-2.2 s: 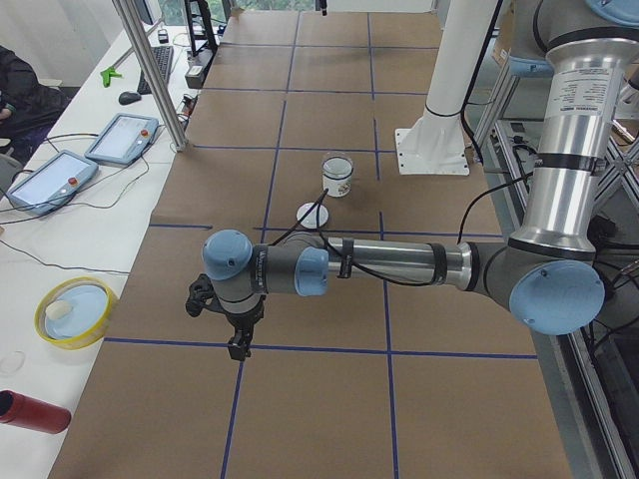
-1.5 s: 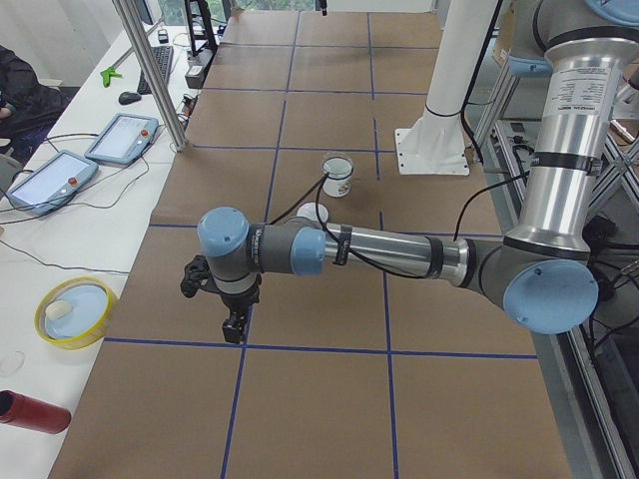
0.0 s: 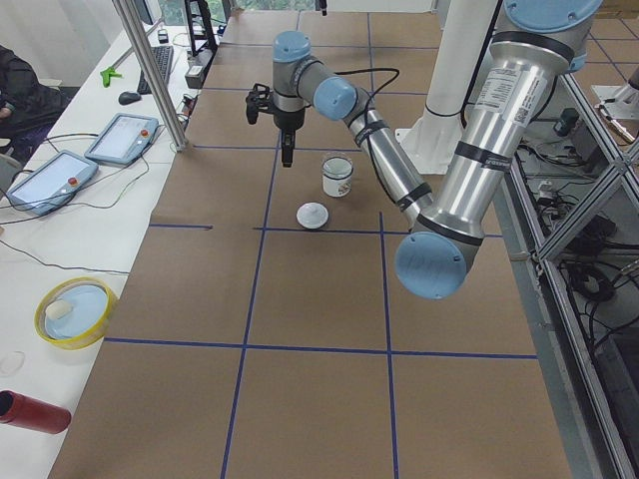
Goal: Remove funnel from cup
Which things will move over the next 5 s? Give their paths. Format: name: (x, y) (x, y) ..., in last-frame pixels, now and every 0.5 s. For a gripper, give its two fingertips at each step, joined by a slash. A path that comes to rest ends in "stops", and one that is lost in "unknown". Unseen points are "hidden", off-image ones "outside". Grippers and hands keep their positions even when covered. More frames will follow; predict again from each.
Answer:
clear glass funnel: (337, 166) (337, 166) (337, 166) (337, 166) (337, 166) (337, 166) (331, 160) (309, 144) (286, 127) (258, 139) (232, 155)
robot's left gripper: (288, 166)/(290, 143) (323, 150)/(321, 131) (333, 154)/(331, 137) (340, 161)/(338, 145) (339, 163)/(336, 148) (336, 161)/(336, 156) (330, 151)/(330, 150) (307, 132)/(307, 131) (281, 115)/(281, 114) (242, 116)/(241, 115) (222, 140)/(221, 139)

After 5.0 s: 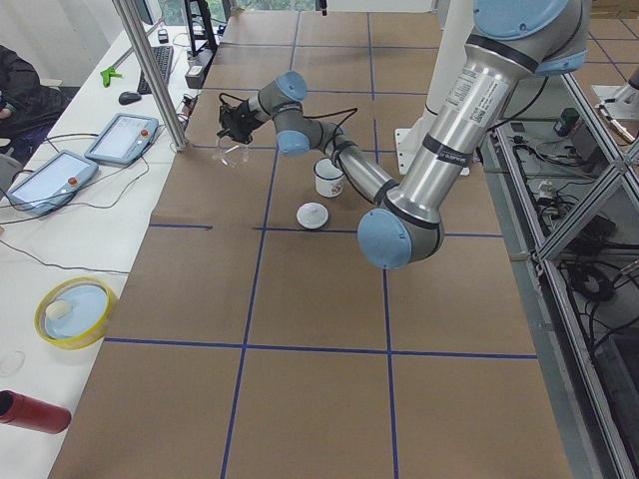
clear glass funnel: (232, 154) (236, 170) (239, 183) (239, 191) (239, 197) stops
robot's left gripper: (221, 138)/(220, 137) (229, 161)/(228, 161) (232, 170)/(231, 170) (233, 178)/(232, 177) (232, 183)/(231, 182) (240, 193)/(229, 177) (243, 194)/(230, 172) (259, 199)/(247, 176) (292, 204)/(281, 180) (308, 209)/(300, 186) (304, 206)/(301, 184)

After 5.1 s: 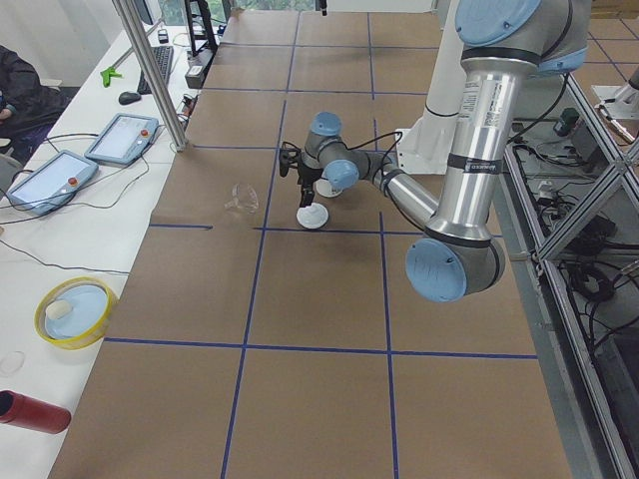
white round lid: (313, 216) (313, 216) (313, 216) (313, 216) (313, 216) (312, 216) (311, 214) (312, 207) (316, 186) (320, 170) (323, 166)
robot's left gripper: (303, 207)/(301, 186) (301, 217)/(300, 196) (303, 219)/(302, 199) (307, 220)/(307, 201) (311, 220)/(310, 202) (313, 218)/(313, 204) (313, 214)/(313, 206) (314, 210)/(313, 202) (314, 189)/(313, 182) (325, 163)/(323, 156) (330, 158)/(327, 151)

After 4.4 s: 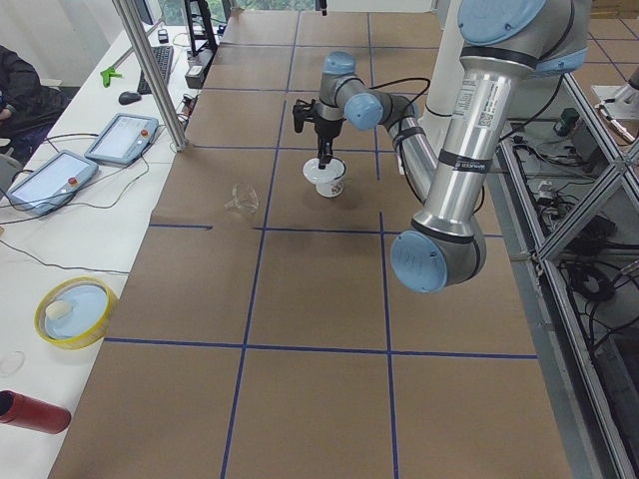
robot's left gripper: (322, 168)/(321, 161) (330, 158)/(328, 151) (328, 159)/(326, 153) (326, 161)/(324, 154) (327, 161)/(325, 155) (327, 163)/(325, 156) (327, 163)/(325, 156) (328, 164)/(326, 153) (330, 164)/(325, 147) (327, 159)/(323, 141) (317, 158)/(314, 140)

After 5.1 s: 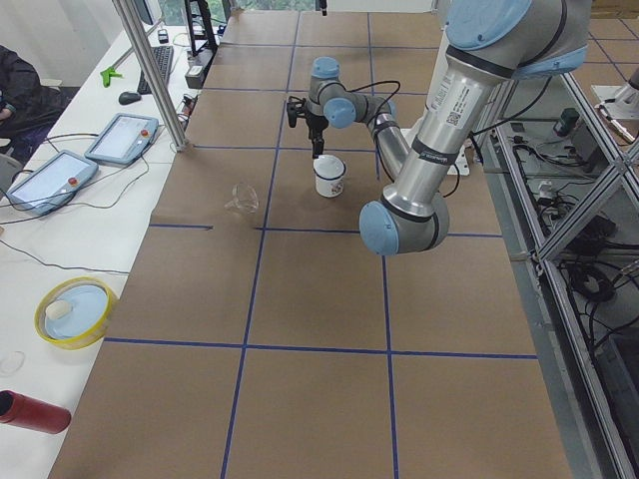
robot's left gripper: (316, 159)/(312, 141) (315, 163)/(312, 145) (315, 166)/(312, 148) (315, 166)/(312, 148) (302, 160)/(300, 141) (268, 167)/(272, 147) (242, 211)/(252, 188) (242, 285)/(256, 257) (268, 343)/(277, 309) (284, 362)/(292, 325) (283, 361)/(292, 325)

